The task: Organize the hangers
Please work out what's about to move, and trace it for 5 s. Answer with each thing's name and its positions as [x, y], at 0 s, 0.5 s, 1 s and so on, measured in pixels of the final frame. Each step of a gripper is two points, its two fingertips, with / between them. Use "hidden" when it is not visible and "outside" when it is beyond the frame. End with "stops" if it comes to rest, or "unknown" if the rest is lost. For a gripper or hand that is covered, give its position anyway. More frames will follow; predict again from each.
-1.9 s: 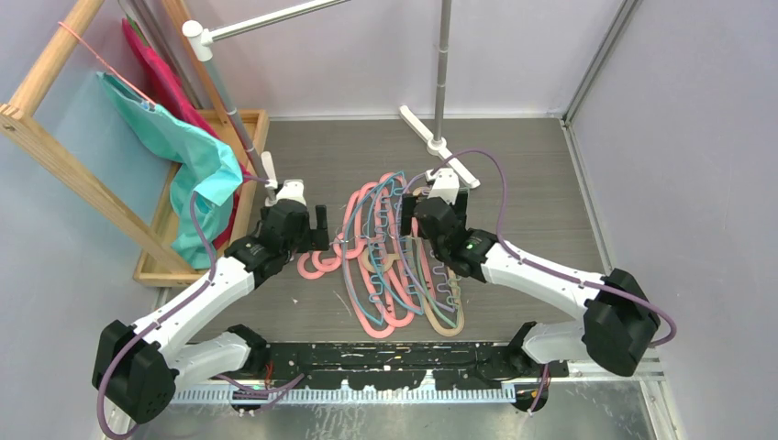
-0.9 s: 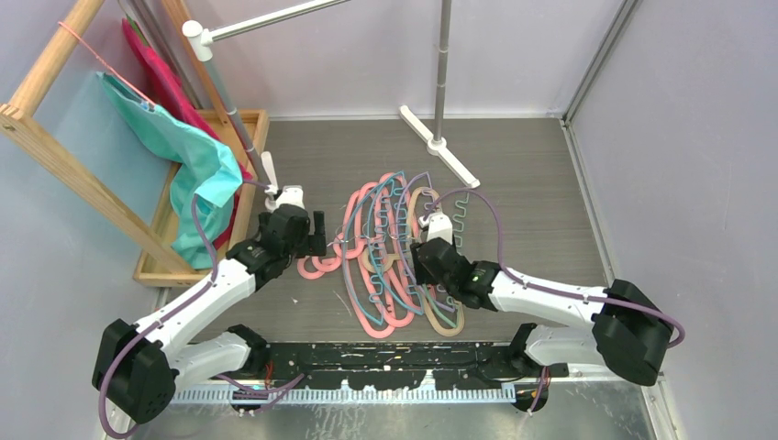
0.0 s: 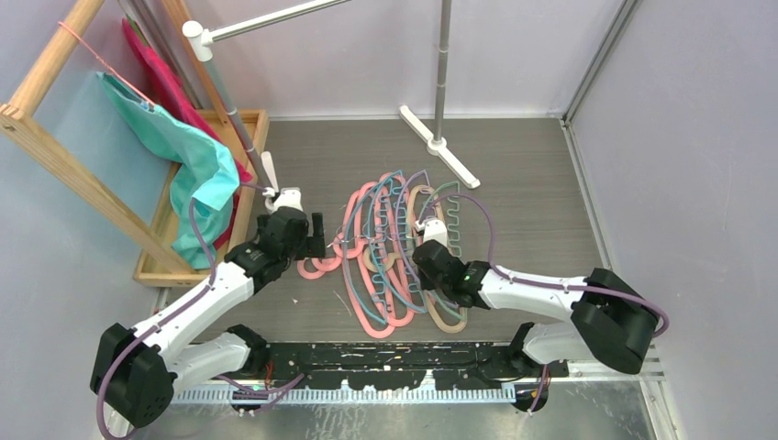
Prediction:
green wavy hanger: [438, 252] [432, 215] [367, 118] [349, 88] [354, 66] [369, 55] [411, 44] [429, 43] [428, 45] stops
robot's right gripper: [423, 271]/[423, 271] [411, 231]/[412, 231] [354, 138]/[355, 137] [342, 106]/[343, 106] [347, 74]/[347, 75] [367, 63]/[367, 64] [413, 48]/[413, 49] [431, 61]/[425, 77] [486, 73]/[504, 88] [450, 193]/[478, 198] [422, 282]/[437, 277]

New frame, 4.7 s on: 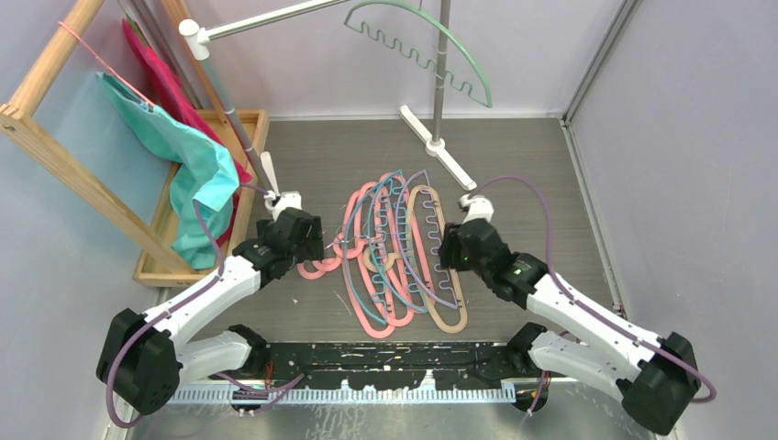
purple wavy hanger: [424, 242] [425, 242] [425, 242] [425, 241] [424, 239] [422, 239] [424, 242] [424, 231] [375, 188] [320, 136] [316, 95]
robot's right gripper: [440, 251]/[457, 250] [421, 292]/[436, 286] [423, 291]/[427, 289] [423, 279]/[426, 278] [422, 275]/[425, 274] [417, 286]/[424, 284] [416, 284]/[419, 283] [415, 270]/[415, 270] [383, 241]/[384, 241] [318, 179]/[318, 178] [325, 120]/[325, 120]

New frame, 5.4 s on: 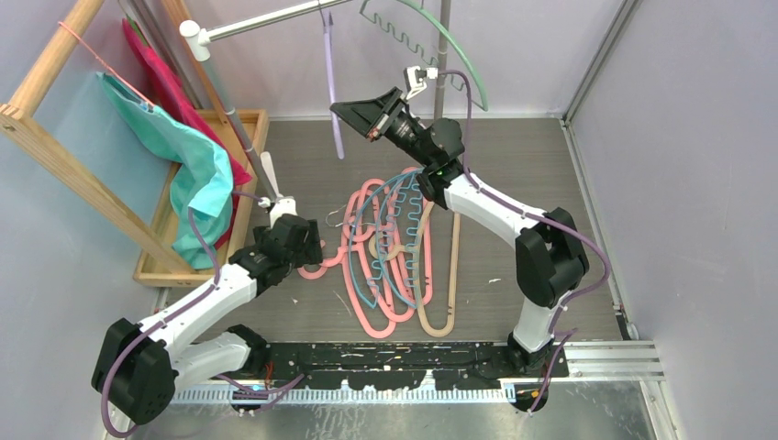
purple wavy hanger: [332, 75] [370, 62] [385, 62] [386, 62] [388, 64] [390, 64] [390, 68] [389, 65] [386, 63] stops
blue wavy hanger: [399, 239] [399, 239] [399, 239] [399, 239] [399, 239] [399, 239] [397, 231] [385, 198] [337, 167] [313, 100] [334, 82]
robot's right gripper: [333, 106]/[333, 106] [369, 94]/[369, 95] [390, 105]/[395, 111] [410, 174]/[435, 174] [389, 286]/[410, 273] [387, 286]/[399, 279] [395, 282]/[396, 281] [381, 242]/[383, 241] [335, 212]/[336, 211] [316, 140]/[317, 139] [326, 115]/[327, 116]

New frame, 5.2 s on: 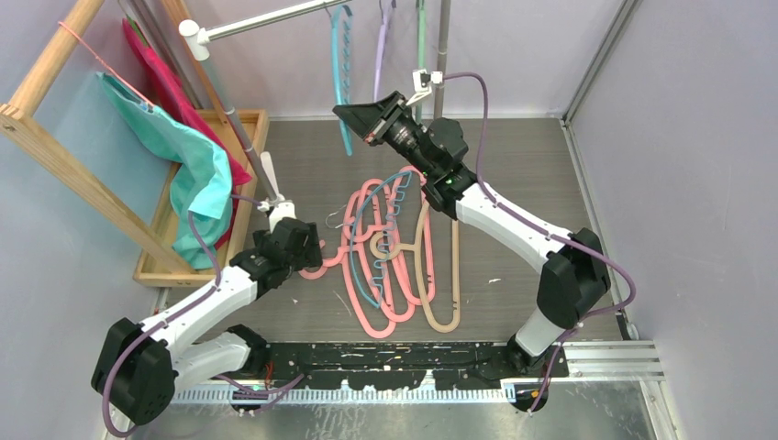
blue wavy hanger: [342, 75] [369, 69] [372, 69] [371, 67] [369, 65] [372, 67] stops
blue wavy hanger: [374, 238] [374, 238] [374, 238] [374, 238] [374, 238] [374, 238] [364, 225] [381, 207] [357, 212] [330, 182] [300, 133]
beige plastic hanger: [433, 256] [433, 256] [433, 256] [433, 256] [433, 256] [432, 256] [419, 217] [447, 194] [455, 210] stops
robot's left gripper: [279, 257]/[314, 251] [279, 259]/[314, 254] [279, 259]/[314, 254] [278, 262]/[313, 257] [270, 248]/[306, 239] [267, 250]/[303, 242] [264, 252]/[301, 244] [262, 255]/[299, 247] [261, 261]/[297, 252] stops
robot's right gripper: [337, 108]/[337, 108] [367, 101]/[368, 101] [383, 116]/[394, 120] [373, 237]/[391, 228] [359, 287]/[375, 275] [344, 282]/[358, 271] [358, 275]/[359, 275] [370, 247]/[372, 247] [350, 250]/[351, 249] [325, 228]/[326, 227] [293, 182]/[294, 181]

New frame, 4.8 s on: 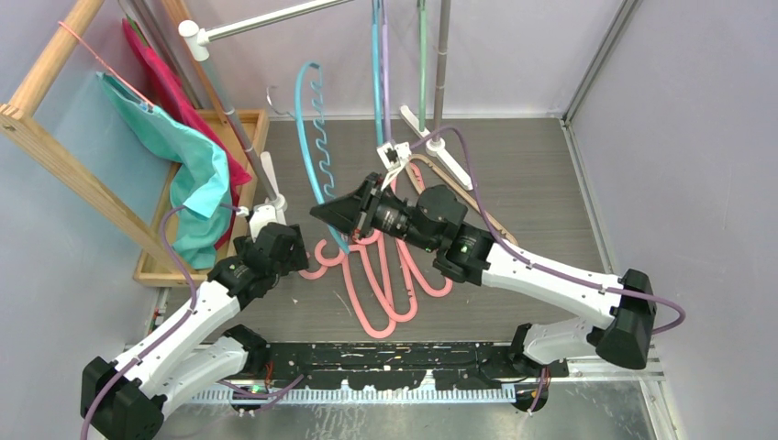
purple wavy hanger: [385, 63] [387, 63] [385, 63] [386, 61] [386, 59] [410, 53] [422, 51] [410, 53] stops
blue wavy hanger: [377, 66] [374, 66] [376, 66] [378, 64] [376, 61] [400, 56] [414, 53] [401, 55] [390, 55] [394, 56] [400, 56]
blue wavy hanger: [315, 154] [281, 105] [294, 88] [323, 78] [351, 71] [391, 60] [407, 55] [394, 57] [377, 57] [387, 58] [393, 58]
robot's left gripper: [263, 262]/[299, 253] [263, 261]/[299, 253] [263, 261]/[299, 252] [264, 260]/[300, 252] [264, 260]/[300, 252] [264, 260]/[300, 252] [265, 260]/[301, 253] [265, 261]/[301, 253] [269, 261]/[305, 254] [271, 259]/[307, 252] [279, 256]/[314, 250]
robot's right gripper: [313, 208]/[314, 207] [273, 162]/[274, 161] [280, 139]/[281, 139] [299, 117]/[300, 117] [327, 106]/[328, 106] [377, 88]/[378, 89] [393, 84]/[396, 86] [401, 89]/[412, 96] [408, 163]/[426, 161] [428, 241]/[455, 235] [448, 233]/[473, 229]

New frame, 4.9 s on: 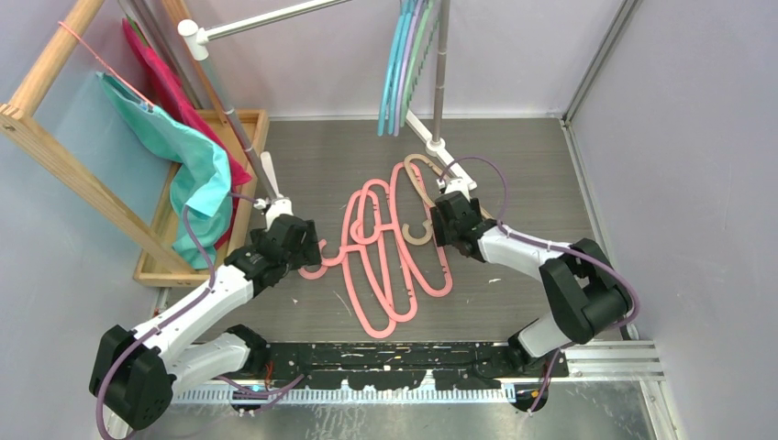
beige plastic hanger: [455, 210] [455, 210] [451, 216] [426, 218] [389, 223] [333, 185] [298, 132] [272, 97] [261, 80] [263, 74] [258, 73]
robot's right gripper: [446, 234]/[471, 228] [451, 233]/[475, 229] [444, 234]/[452, 233] [421, 224]/[426, 224] [393, 232]/[396, 232] [333, 198]/[337, 198] [295, 143]/[299, 143] [264, 111]/[269, 112] [249, 89]/[254, 90] [257, 86]/[261, 88] [270, 109]/[289, 116]

